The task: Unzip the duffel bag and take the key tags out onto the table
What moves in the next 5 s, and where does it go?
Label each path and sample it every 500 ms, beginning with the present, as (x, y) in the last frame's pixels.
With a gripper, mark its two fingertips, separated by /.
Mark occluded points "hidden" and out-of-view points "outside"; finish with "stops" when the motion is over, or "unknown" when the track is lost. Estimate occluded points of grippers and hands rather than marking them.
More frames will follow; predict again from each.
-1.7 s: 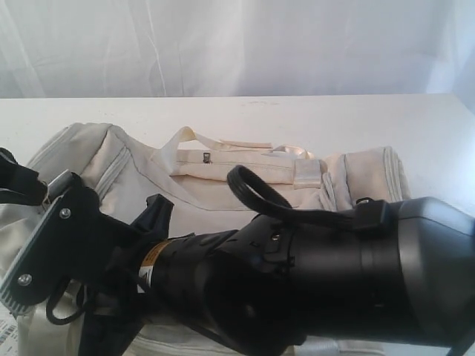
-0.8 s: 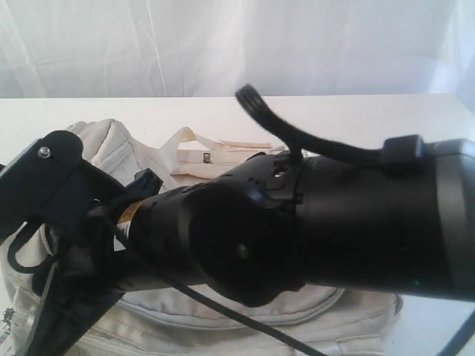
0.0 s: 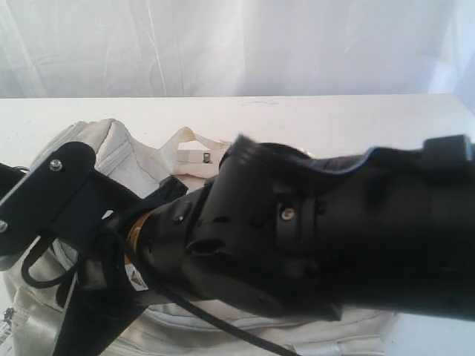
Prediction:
beige duffel bag: (206, 246) (206, 246) (206, 246) (206, 246) (206, 246) (206, 246) (206, 246) (206, 246) (206, 246) (206, 246) (207, 230)
robot's left gripper: (25, 184)/(28, 185) (25, 186)/(29, 186) (73, 169)/(76, 169) (96, 135)/(99, 135) (101, 105)/(104, 105) (87, 102)/(119, 102) (64, 92)/(72, 93) outside/(2, 226) stops
robot's right gripper: (69, 297)/(96, 258) (72, 291)/(77, 283) (71, 291)/(74, 288) (64, 297)/(67, 294) (65, 298)/(67, 294) (67, 304)/(69, 301) (68, 304)/(95, 270) (123, 306)/(163, 243) (139, 345)/(170, 284) (173, 315)/(184, 289) (228, 108)/(229, 105)

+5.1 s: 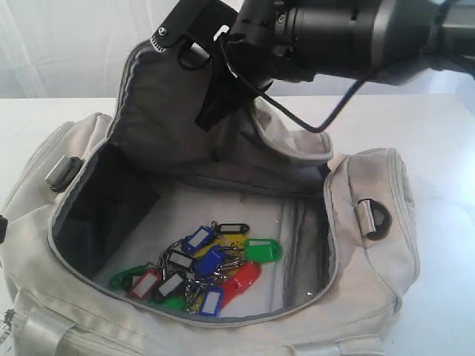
beige duffel bag: (207, 225) (209, 221) (209, 227) (208, 234) (208, 239) stops
robot's right gripper: (234, 85)/(236, 83) (237, 78)/(269, 57) (221, 74)/(250, 59) (142, 146)/(151, 142) (141, 113)/(151, 108) (282, 77)/(282, 77) (447, 192)/(447, 192) (409, 205)/(410, 205) (295, 203)/(296, 203) (220, 248)/(231, 242) (202, 287)/(205, 251)

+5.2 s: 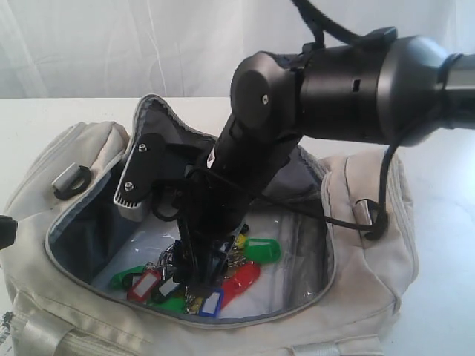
bunch of colourful key tags: (197, 270) (197, 272) (213, 264) (216, 263) (214, 266) (217, 259) (211, 239) (260, 196) (325, 148) (390, 100) (419, 183)
robot's right gripper: (177, 284)/(187, 232) (193, 311)/(204, 262) (216, 277)/(226, 251) (211, 280)/(228, 234) (212, 285)/(220, 267) (211, 277)/(218, 261) (194, 231)/(202, 216) (183, 180)/(192, 165) (201, 144)/(211, 128) (377, 65)/(395, 46) outside

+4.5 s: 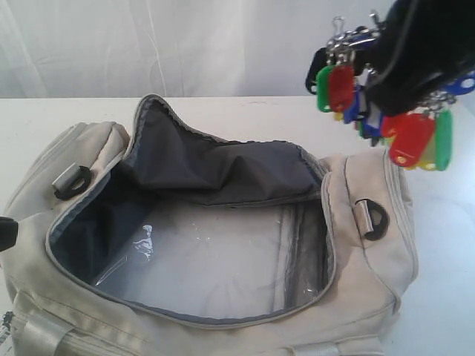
beige duffel bag: (208, 239) (208, 239) (208, 239) (197, 239) stops
bunch of colourful key tags: (390, 100) (419, 183) (448, 266) (422, 288) (414, 286) (416, 286) stops
robot's left gripper: (10, 227)/(12, 228) (10, 229)/(13, 230) (10, 230)/(13, 231) (10, 231)/(13, 232) (10, 231)/(13, 232) (10, 230)/(13, 231) (10, 229)/(13, 230) (7, 220)/(10, 221) (6, 221)/(9, 222) (6, 221)/(9, 222) outside
robot's right gripper: (377, 65)/(395, 46) outside (450, 235)/(466, 226) (366, 274)/(378, 267) (346, 268)/(358, 262) (340, 260)/(376, 246) (417, 221)/(423, 218) (457, 157)/(457, 156) (458, 125)/(459, 125) stops

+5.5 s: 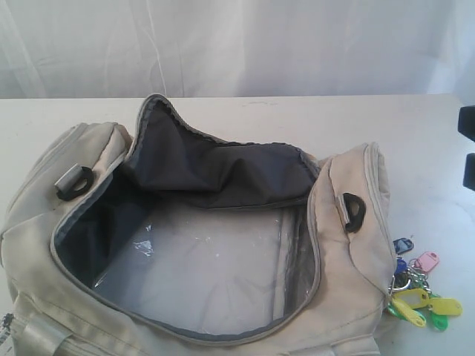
robot's right gripper: (460, 123)/(460, 123) (460, 124)/(460, 124) (460, 124)/(460, 124) (460, 124)/(460, 124) (460, 124)/(460, 124) (460, 124)/(460, 124) (460, 124)/(460, 124) (460, 124)/(460, 124) (460, 124)/(460, 124) outside outside

